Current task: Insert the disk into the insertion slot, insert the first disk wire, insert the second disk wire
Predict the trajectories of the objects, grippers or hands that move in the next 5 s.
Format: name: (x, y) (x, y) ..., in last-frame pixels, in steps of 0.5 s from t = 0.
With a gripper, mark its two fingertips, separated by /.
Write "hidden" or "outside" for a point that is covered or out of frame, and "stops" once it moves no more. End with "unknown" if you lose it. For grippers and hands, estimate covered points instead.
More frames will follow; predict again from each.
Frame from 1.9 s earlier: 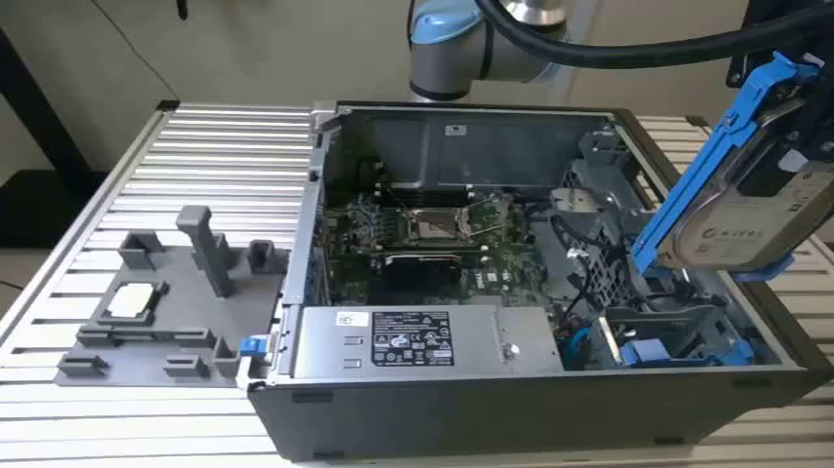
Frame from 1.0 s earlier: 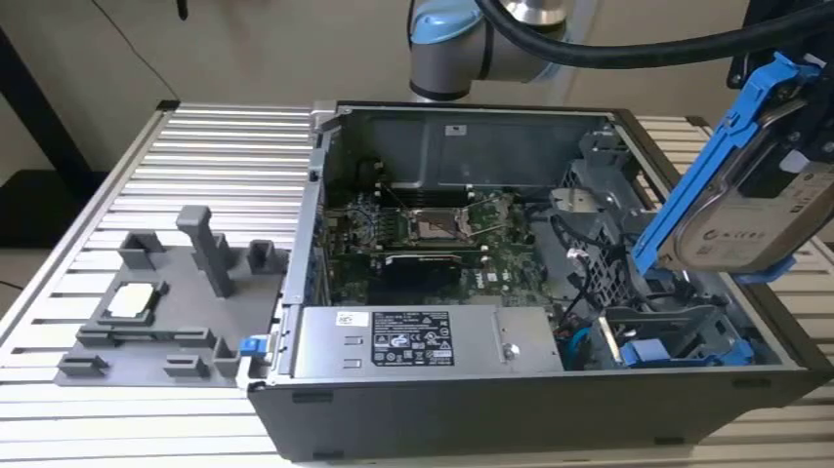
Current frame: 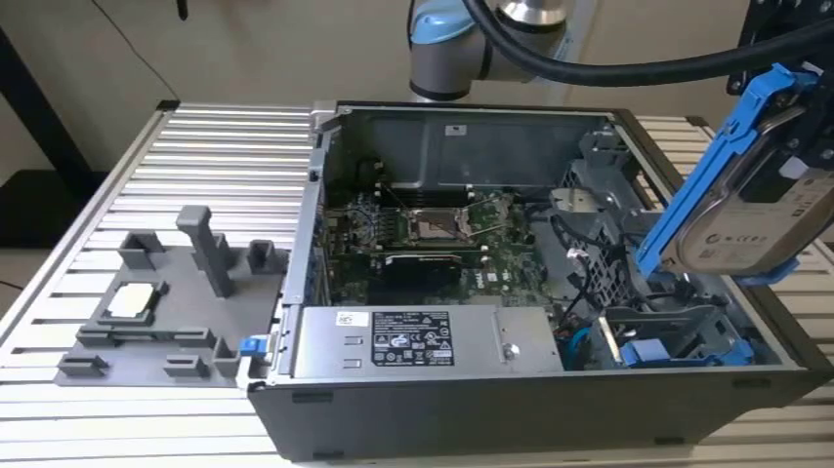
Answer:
hard disk in blue caddy: (774, 186) (774, 187) (774, 189) (774, 194) (773, 204) (771, 208) (765, 214) (759, 219) (753, 224) (749, 227) (746, 231)
gripper: (732, 175)/(754, 198) (732, 177)/(754, 199) (731, 179)/(753, 201) (732, 183)/(753, 205) (734, 192)/(756, 215) (734, 196)/(756, 220) (730, 201)/(751, 225) (725, 206)/(746, 230) (722, 210)/(743, 233) (719, 213)/(740, 237) (716, 217)/(736, 240)

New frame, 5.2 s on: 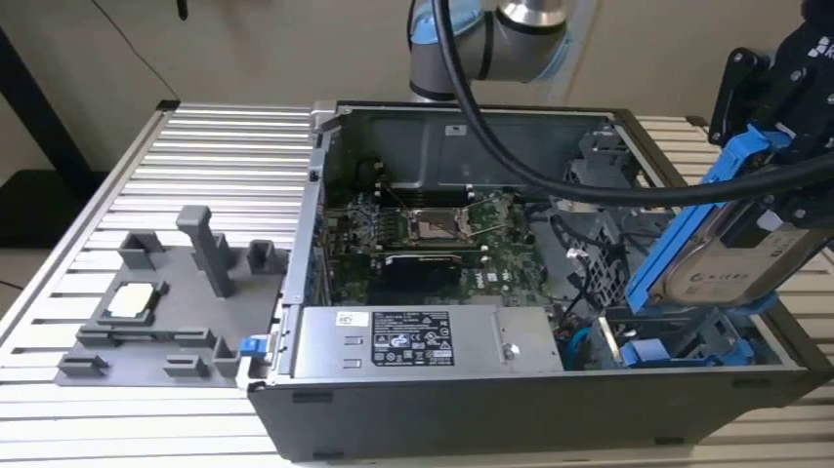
hard disk in blue caddy: (744, 233) (739, 238) (733, 243) (728, 246) (725, 248) (723, 250) (720, 253) (718, 255) (715, 258) (713, 260) (709, 265)
gripper: (715, 218)/(736, 241) (710, 224)/(730, 247) (705, 229)/(725, 253) (701, 232)/(720, 256) (698, 232)/(716, 255) (696, 235)/(714, 258) (695, 238)/(712, 262) (695, 240)/(712, 264) (693, 244)/(710, 267) (690, 248)/(707, 271) (687, 252)/(704, 276)

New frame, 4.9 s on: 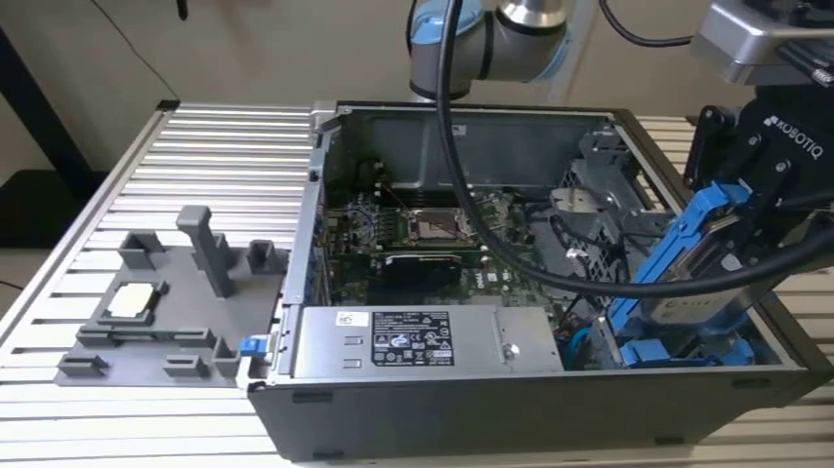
hard disk in blue caddy: (710, 264) (706, 269) (703, 274) (698, 280) (694, 284) (688, 291) (677, 307) (666, 323) (655, 339) (650, 347) (650, 348)
gripper: (688, 251)/(704, 275) (686, 256)/(702, 279) (683, 262)/(699, 285) (680, 269)/(695, 292) (675, 276)/(690, 299) (671, 277)/(685, 300) (667, 274)/(681, 296) (666, 272)/(679, 295) (665, 272)/(680, 295) (664, 268)/(683, 297) (673, 256)/(693, 286)

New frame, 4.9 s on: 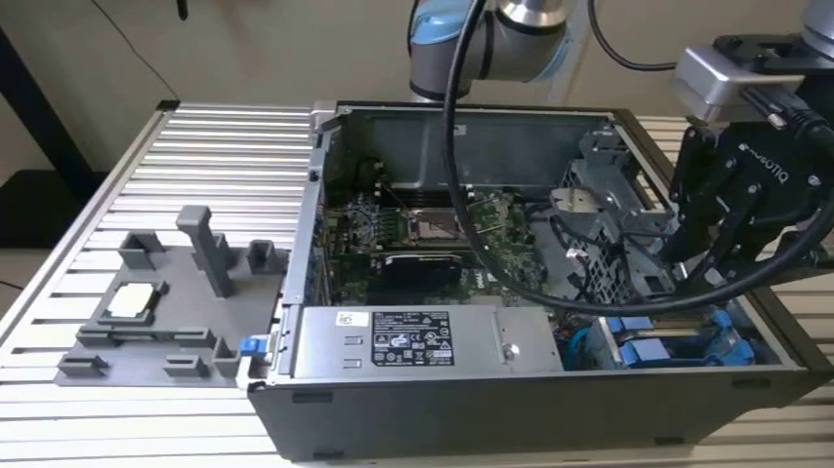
gripper: (671, 259)/(690, 289) (676, 252)/(696, 282) (683, 247)/(703, 277) (695, 241)/(715, 271) (699, 237)/(719, 266) (701, 234)/(722, 263) (700, 234)/(721, 263) (695, 233)/(716, 262) (689, 232)/(711, 261) stops

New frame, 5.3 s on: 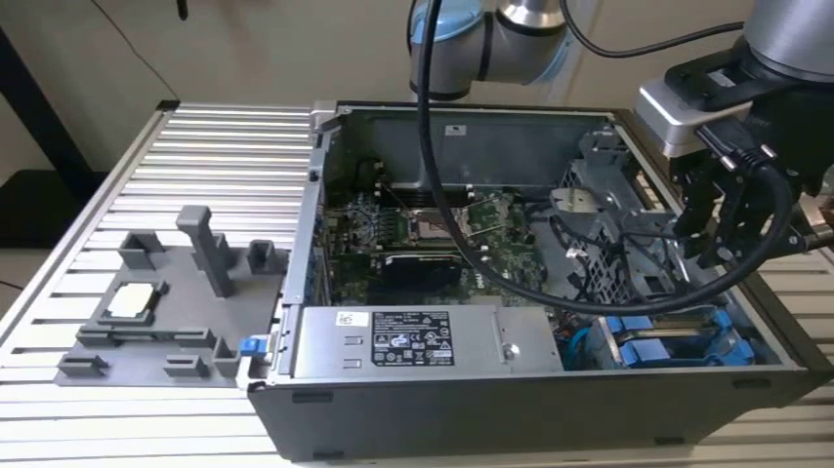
gripper: (685, 232)/(708, 260) (685, 232)/(708, 260) (687, 233)/(708, 259) (695, 241)/(702, 250) (695, 241)/(702, 250) (695, 241)/(702, 250) (699, 243)/(706, 251) (699, 246)/(706, 254) (698, 249)/(705, 257) (700, 253)/(707, 262) (705, 259)/(712, 268)

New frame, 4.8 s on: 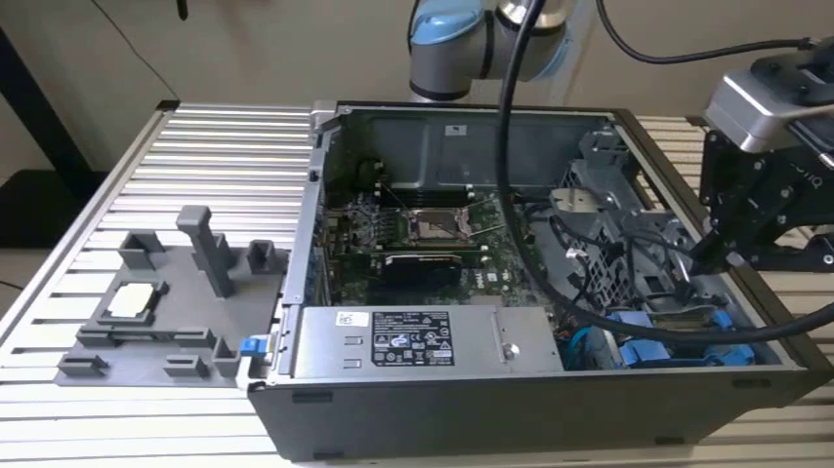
gripper: (703, 257)/(710, 266) (708, 263)/(714, 272) (708, 264)/(715, 273) (708, 265)/(714, 274) (705, 268)/(712, 277) (703, 270)/(709, 280) (703, 271)/(708, 280) (703, 271)/(708, 281) (707, 274)/(712, 284) (705, 280)/(711, 289) (702, 285)/(708, 294)

